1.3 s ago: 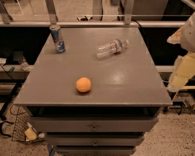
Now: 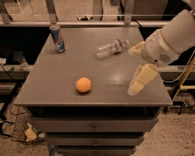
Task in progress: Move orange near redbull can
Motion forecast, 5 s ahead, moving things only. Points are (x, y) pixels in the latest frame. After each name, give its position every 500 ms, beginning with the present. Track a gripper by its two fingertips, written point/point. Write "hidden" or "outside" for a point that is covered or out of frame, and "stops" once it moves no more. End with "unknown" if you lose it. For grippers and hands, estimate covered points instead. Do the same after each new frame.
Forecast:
orange: (83, 85) (83, 85) (83, 85) (83, 85) (83, 85) (84, 84) (84, 81) (84, 80) (78, 78) (66, 70) (63, 64)
robot gripper: (131, 93)/(129, 52) (109, 97)/(109, 57) (87, 101)/(90, 63) (85, 99)/(87, 69) (82, 96)/(85, 74) (81, 94)/(83, 78) (81, 90)/(83, 75) (82, 88)/(83, 74) (75, 86)/(77, 73) (63, 78)/(66, 65) (60, 71)/(64, 59)

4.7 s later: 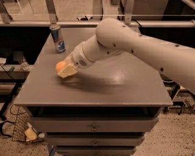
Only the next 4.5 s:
orange: (62, 68) (64, 62) (66, 56) (67, 51) stops
robot gripper: (59, 75)/(62, 62) (61, 69)/(64, 57) (63, 62)/(66, 51) (64, 57)/(67, 47) (65, 55)/(68, 46) (65, 55)/(68, 46) (64, 55)/(68, 46) (64, 56)/(68, 47) (64, 56)/(67, 47) (62, 59)/(69, 44)

